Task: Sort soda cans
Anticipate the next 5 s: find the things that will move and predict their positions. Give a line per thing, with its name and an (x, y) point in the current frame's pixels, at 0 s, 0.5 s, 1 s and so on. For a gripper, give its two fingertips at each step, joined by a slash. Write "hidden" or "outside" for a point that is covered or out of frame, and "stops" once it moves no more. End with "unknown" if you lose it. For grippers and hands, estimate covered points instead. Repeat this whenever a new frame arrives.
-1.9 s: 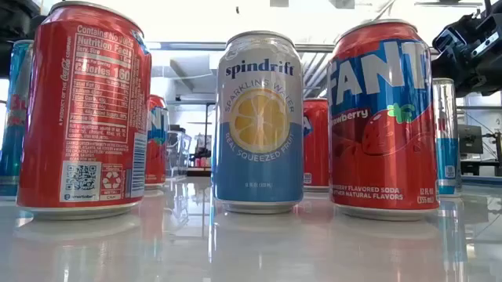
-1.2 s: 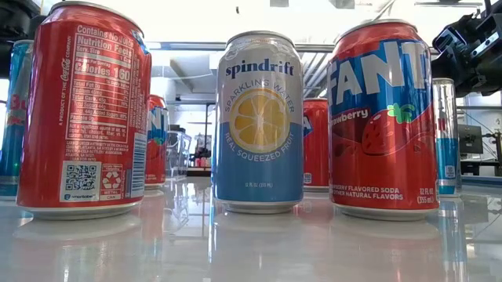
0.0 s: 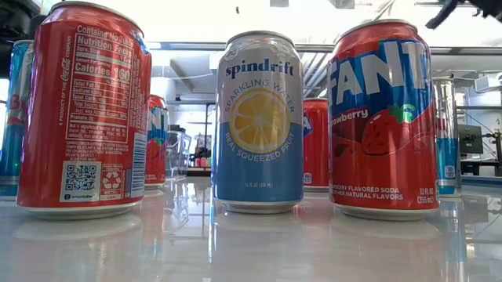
slim blue and silver Red Bull can: (440, 138) (440, 138) (440, 138) (445, 137) (457, 135) (463, 134) (464, 135) (445, 53) hidden hidden hidden
robot's left gripper: (130, 71)/(130, 71) (131, 59)/(131, 59) (131, 72)/(131, 72) (133, 75)/(133, 75) (133, 75)/(133, 75) (133, 75)/(133, 75) (133, 76)/(133, 75) (133, 76)/(133, 75) (133, 76)/(133, 75) (134, 69)/(134, 69) (134, 68)/(134, 68)
robot's right gripper: outside outside (418, 44)/(396, 67) (437, 85)/(404, 98) (424, 79)/(395, 93) (461, 59)/(421, 81) (472, 100)/(434, 114) (446, 38)/(425, 56) outside outside outside

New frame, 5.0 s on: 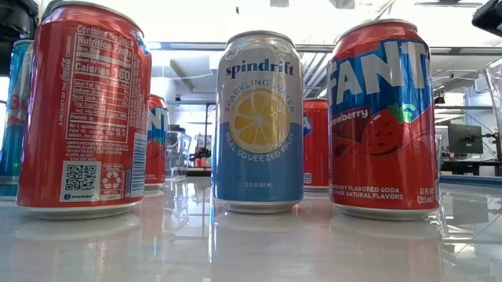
clear plastic bin: (500, 125) (491, 129) stops
robot's right gripper: outside outside/(499, 76) outside outside (316, 33)/(316, 44) (289, 92)/(292, 98) (288, 121)/(291, 126) (290, 130)/(293, 135) (290, 131)/(293, 135) (298, 73)/(299, 76) outside

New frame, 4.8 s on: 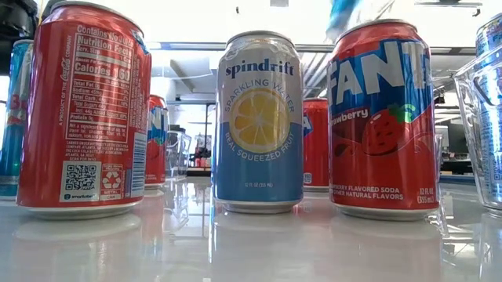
robot's left gripper: (134, 65)/(134, 65) (134, 65)/(134, 65) (134, 62)/(134, 62) (134, 54)/(134, 54) (134, 54)/(134, 54) (133, 52)/(133, 52) (133, 52)/(133, 52) (132, 54)/(132, 54) (132, 70)/(132, 70) stops
robot's right gripper: outside outside outside outside outside outside outside (223, 46)/(230, 53) (212, 103)/(220, 112) (216, 120)/(224, 125) (220, 43)/(227, 51)

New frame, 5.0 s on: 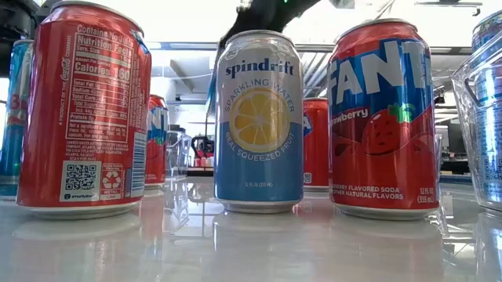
robot's left gripper: (132, 70)/(132, 70) (131, 69)/(131, 69) (130, 66)/(130, 65) (128, 62)/(128, 62) (128, 61)/(128, 61) (128, 61)/(128, 61) (128, 61)/(128, 61) (131, 62)/(131, 62) outside outside (59, 27)/(28, 7)
robot's right gripper: (220, 43)/(227, 51) outside outside outside outside outside outside outside outside outside outside

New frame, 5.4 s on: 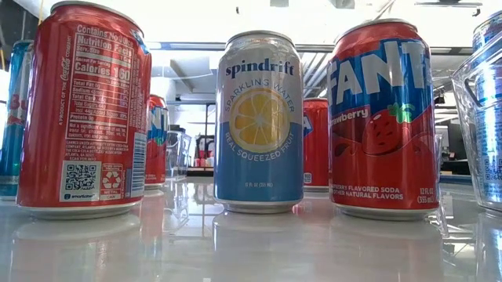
slim blue and silver Red Bull can: (22, 120) hidden hidden hidden (198, 48) (226, 120) (228, 126) (230, 132) (244, 60) hidden hidden
robot's left gripper: outside (25, 119)/outside (89, 114)/(63, 100) (141, 70)/(132, 62) (221, 33)/(217, 19) (249, 116)/(251, 110) (243, 122)/(242, 112) (208, 76)/(205, 66) (185, 57)/(190, 47) (175, 23)/(181, 6) (174, 23)/(181, 4)
robot's right gripper: outside outside outside outside outside outside/(253, 15) (231, 35)/(241, 59) (222, 91)/(232, 105) (221, 72)/(229, 81) outside outside

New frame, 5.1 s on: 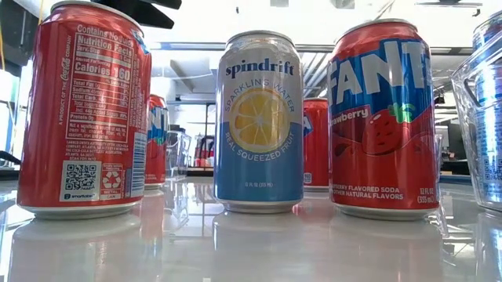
robot's left gripper: (174, 23)/(181, 4) (180, 22)/(190, 0) (181, 19)/outside stops
robot's right gripper: outside outside outside outside outside outside outside outside outside outside (370, 49)/(360, 62)

